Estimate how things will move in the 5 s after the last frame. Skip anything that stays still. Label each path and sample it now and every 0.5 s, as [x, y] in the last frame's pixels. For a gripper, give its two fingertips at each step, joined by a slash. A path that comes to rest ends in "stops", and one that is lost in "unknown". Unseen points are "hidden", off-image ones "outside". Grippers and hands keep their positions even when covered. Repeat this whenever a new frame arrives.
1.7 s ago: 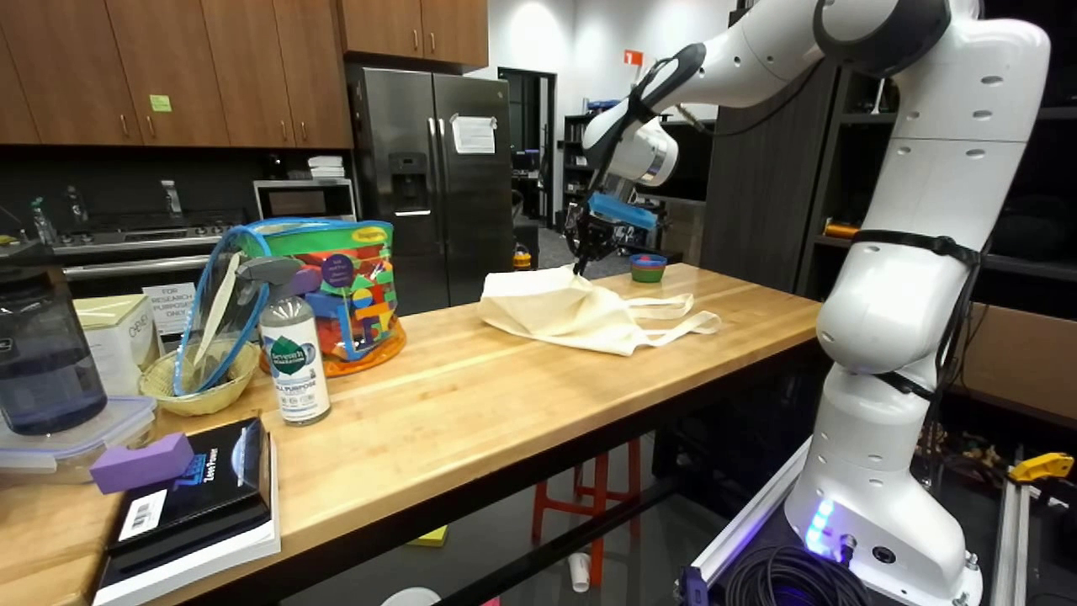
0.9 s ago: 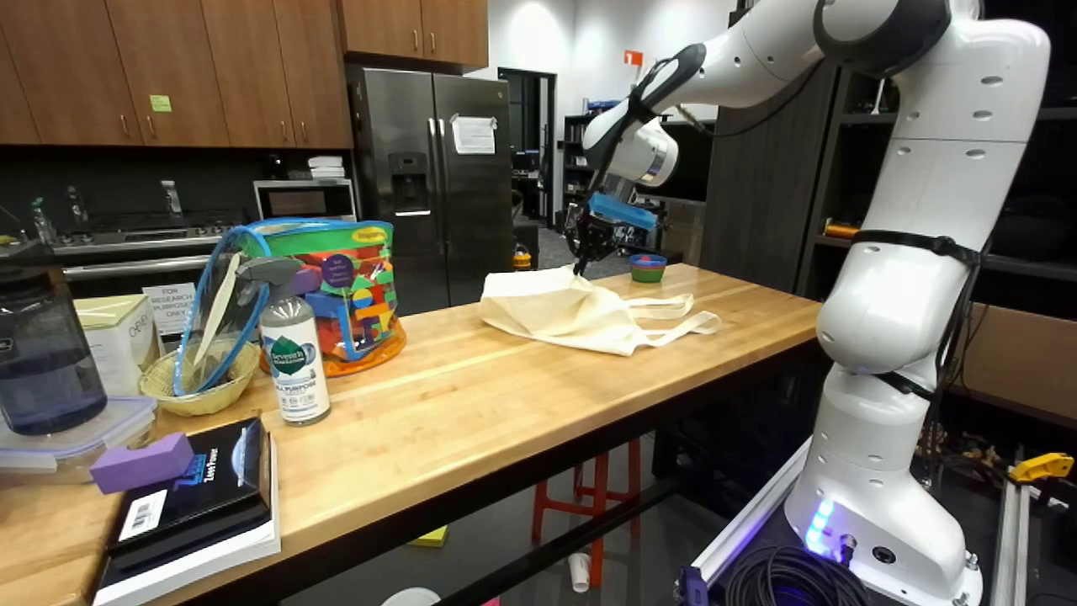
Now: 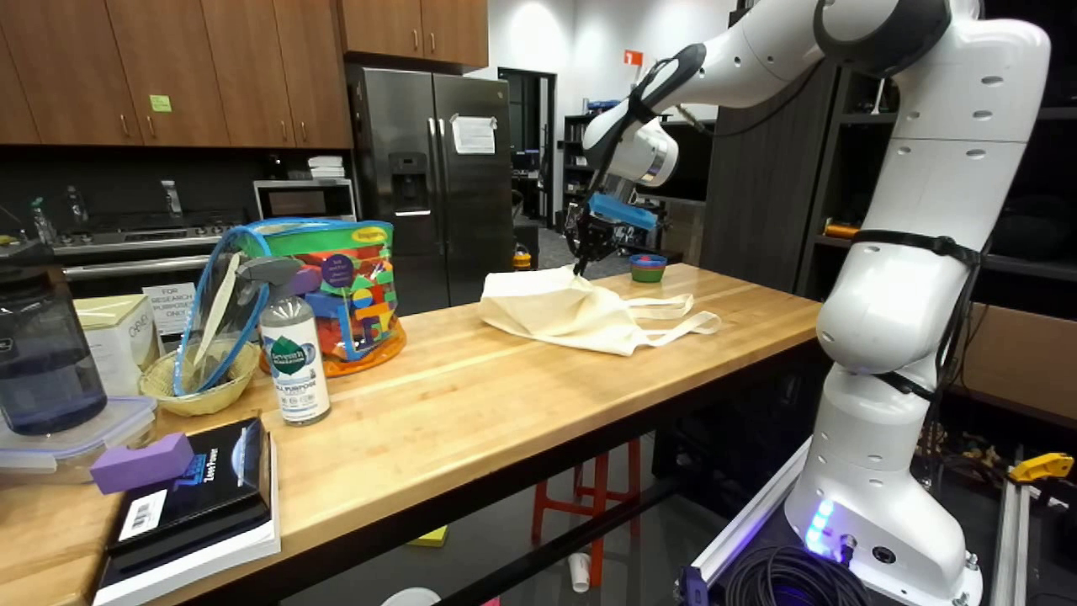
gripper: [578, 275]/[576, 275] [578, 275]/[576, 275] [578, 275]/[576, 275] [578, 275]/[576, 275] [578, 275]/[576, 275] [578, 275]/[576, 275] [578, 275]/[576, 275] [578, 275]/[576, 275] [552, 285]/[550, 285] [556, 313]/[554, 313] [595, 324]/[593, 324]

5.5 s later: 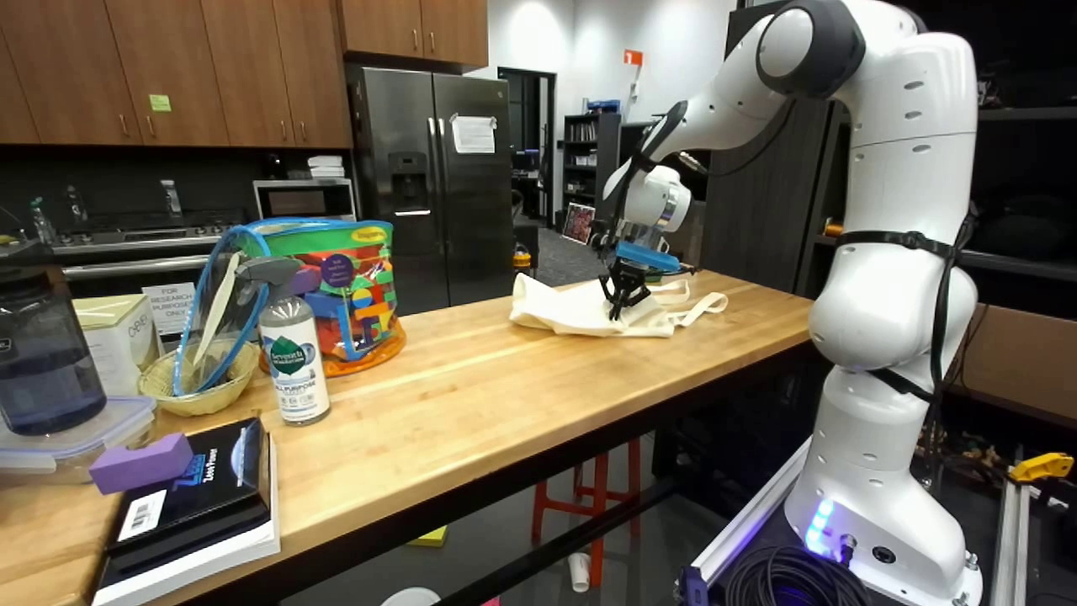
cream canvas tote bag: [602, 310] [606, 308] [606, 307] [579, 315] [551, 325] [535, 329] [542, 322] [563, 314] [593, 307] [619, 305] [621, 313]
gripper: [614, 320]/[612, 320] [631, 315]/[629, 314] [607, 311]/[605, 311] [552, 305]/[550, 304] [507, 313]/[505, 313] [489, 316]/[487, 316] [501, 302]/[499, 302] [530, 293]/[528, 292] [572, 293]/[571, 293] [612, 298]/[610, 297] [616, 310]/[614, 310]

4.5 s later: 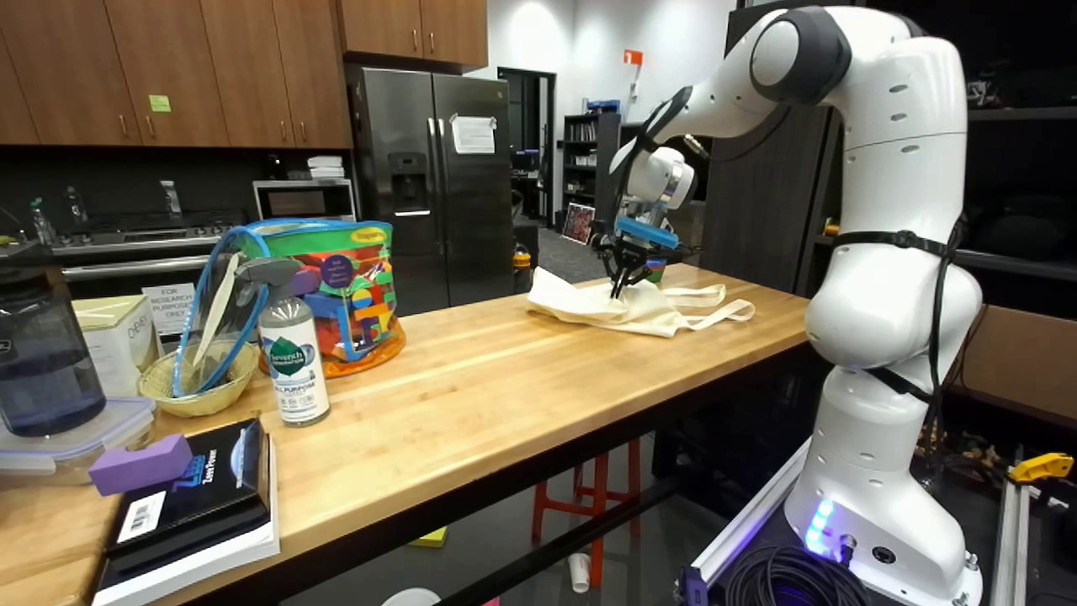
cream canvas tote bag: [621, 305] [621, 313] [606, 324] [581, 332] [565, 330] [569, 323] [590, 317] [617, 314] [648, 313] [651, 319] [628, 330]
gripper: [614, 298]/[612, 298] [614, 312]/[613, 311] [580, 331]/[578, 330] [539, 338]/[537, 337] [506, 323]/[504, 322] [502, 303]/[500, 303] [526, 289]/[524, 289] [565, 288]/[563, 288] [602, 294]/[600, 294] [603, 312]/[601, 311] [576, 328]/[574, 328]

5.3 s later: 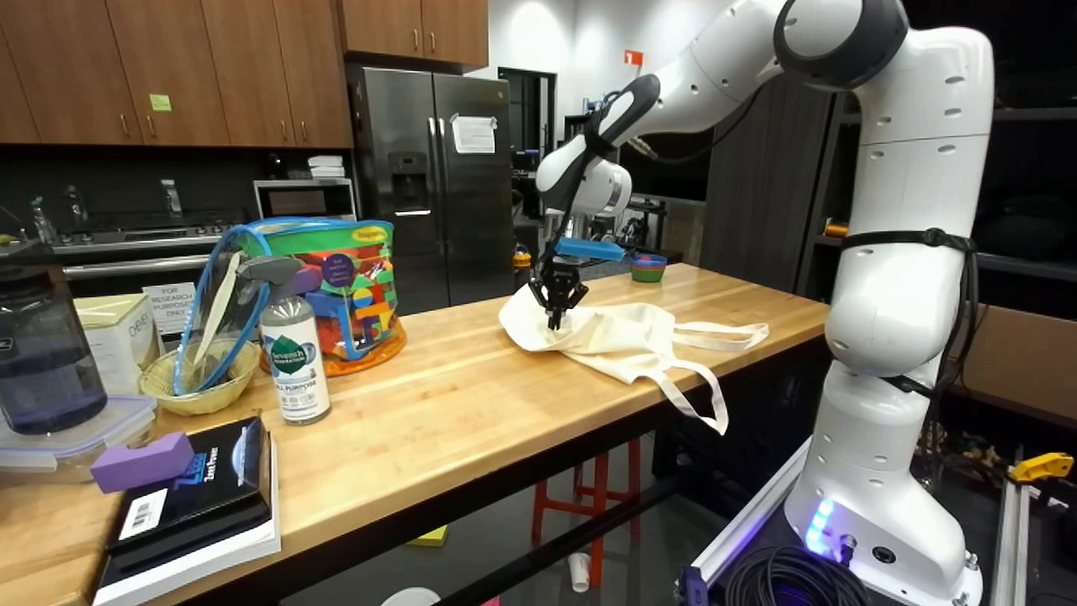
cream canvas tote bag: [612, 335] [586, 344] [584, 338] [610, 332] [643, 332] [665, 337] [657, 346] [624, 357] [581, 362] [562, 357] [579, 349]
gripper: [555, 330]/[553, 330] [514, 318]/[512, 318] [511, 305]/[510, 304] [540, 298]/[538, 298] [583, 302]/[581, 302] [613, 308]/[611, 307] [595, 311]/[593, 311] [549, 325]/[547, 325] [501, 327]/[499, 327] [496, 309]/[494, 308] [542, 302]/[540, 301]

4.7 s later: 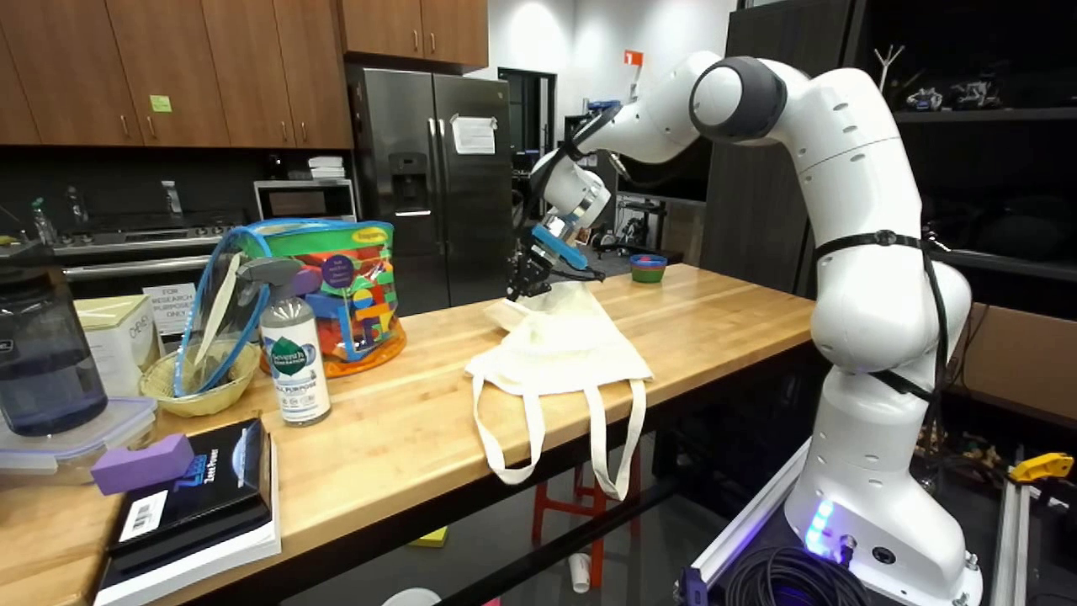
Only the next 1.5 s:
cream canvas tote bag: [560, 353] [589, 347] [618, 347] [623, 351]
gripper: [508, 306]/[506, 305] [561, 304]/[559, 303] [603, 309]/[602, 308] [594, 301]/[592, 300]

